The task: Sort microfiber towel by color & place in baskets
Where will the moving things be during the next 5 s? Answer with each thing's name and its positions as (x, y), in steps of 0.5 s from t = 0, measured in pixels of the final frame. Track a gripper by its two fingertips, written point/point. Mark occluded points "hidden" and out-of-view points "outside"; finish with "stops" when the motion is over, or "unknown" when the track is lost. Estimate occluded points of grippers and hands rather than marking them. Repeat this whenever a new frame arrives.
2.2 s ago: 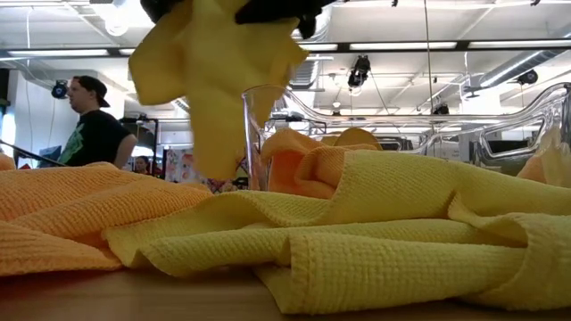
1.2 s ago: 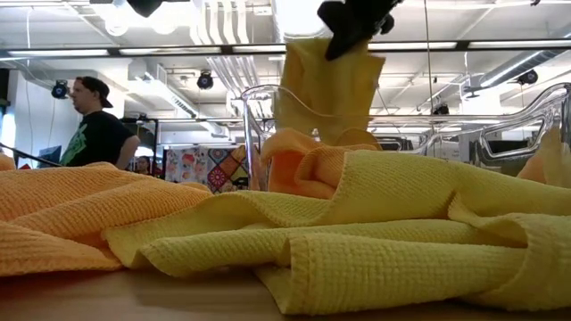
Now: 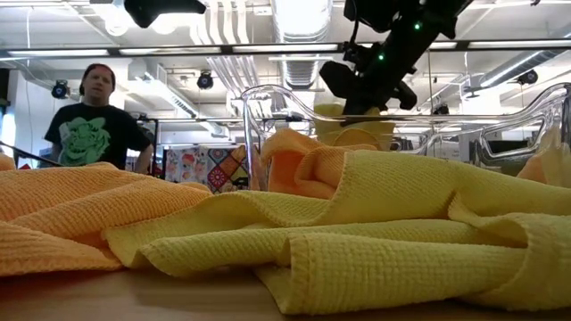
yellow microfiber towel: (351, 138) (351, 147) (351, 159) (351, 159) (351, 159) (347, 156) stops
robot's left gripper: (203, 8)/outside (204, 11)/outside (204, 11)/outside (204, 12)/outside (204, 15)/outside (192, 36)/(193, 19) (168, 73)/(163, 53) (114, 104)/(90, 82) (103, 159)/(74, 150) (113, 198)/(87, 197) (104, 209)/(100, 210)
robot's right gripper: (344, 123)/(344, 123) (345, 139)/(345, 139) (343, 166)/(344, 166) (343, 165)/(343, 165) (335, 162)/(347, 161) (334, 143)/(353, 141) (337, 121)/(355, 119) (343, 99)/(359, 100) (351, 72)/(365, 79) (352, 59)/(366, 67) (348, 52)/(363, 58)

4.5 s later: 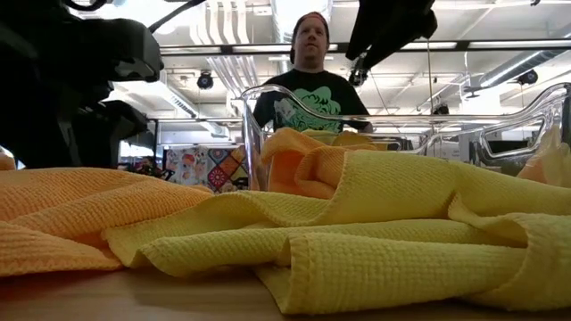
orange microfiber towel: (79, 216) (80, 209) (98, 188) (141, 144) (172, 114) (177, 105) (190, 95) (250, 43) (352, 94) (393, 116) (391, 142)
robot's left gripper: (113, 198)/(87, 197) (104, 209)/(100, 210) (125, 114)/(125, 114) (153, 4)/(153, 4) outside outside outside outside outside stops
robot's right gripper: (352, 59)/(366, 67) (348, 52)/(363, 58) (331, 26)/(343, 36) outside outside/(246, 15) outside/(214, 10) outside outside outside (404, 56)/(404, 56) (405, 136)/(405, 136)

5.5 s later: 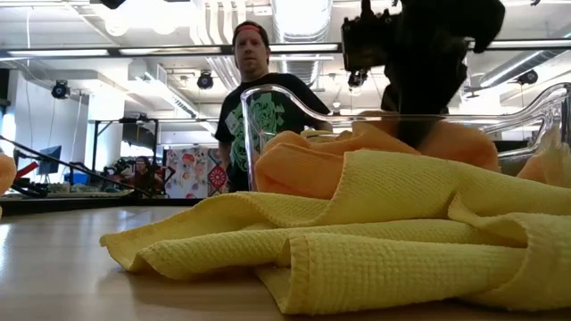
robot's right gripper: (404, 155)/(402, 157) (410, 96)/(404, 113) (393, 90)/(391, 97) (388, 160)/(388, 160) (384, 142)/(384, 142) (392, 101)/(391, 107) (397, 76)/(388, 80) (489, 27)/(485, 40) outside/(551, 67) outside outside

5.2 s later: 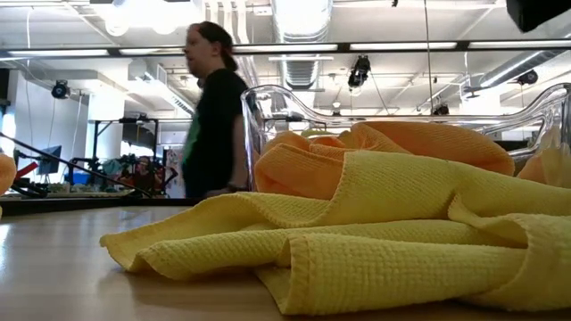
yellow microfiber towel: (558, 165) (558, 165) (558, 165) (554, 154) (543, 137) (482, 84) (427, 37) (413, 38) (376, 43) (352, 61) (333, 83)

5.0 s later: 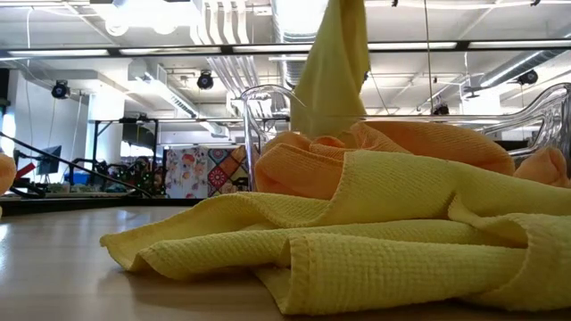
yellow microfiber towel: (332, 85) (352, 103) (340, 118) (335, 129) (335, 138) (337, 148) (337, 150) (339, 145) (339, 145) (339, 150) (339, 152)
robot's right gripper: outside (351, 31)/(351, 31) (332, 65)/(332, 65) (327, 89)/(328, 89) (321, 129)/(321, 129) (330, 164)/(330, 164) (328, 143)/(328, 143) (354, 131)/(360, 138) (336, 90)/(340, 98) (335, 157)/(335, 157) (332, 146)/(332, 146)

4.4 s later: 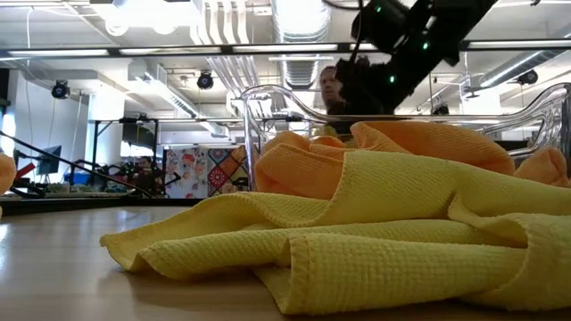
robot's left gripper: outside outside (197, 0)/outside (199, 11)/(202, 0) (201, 13)/(204, 3) (202, 12)/(205, 2) (203, 12)/(205, 2) (203, 12)/(206, 2) (230, 42)/(229, 32) (274, 105)/(274, 104) (277, 134)/(277, 134)
robot's right gripper: (335, 145)/(335, 145) (333, 154)/(333, 154) (335, 124)/(335, 124) (342, 114)/(342, 114) (347, 114)/(347, 115) (327, 111)/(331, 112) (324, 159)/(325, 159) (323, 142)/(324, 142) (332, 101)/(334, 102) (345, 112)/(345, 112) (356, 129)/(356, 129)

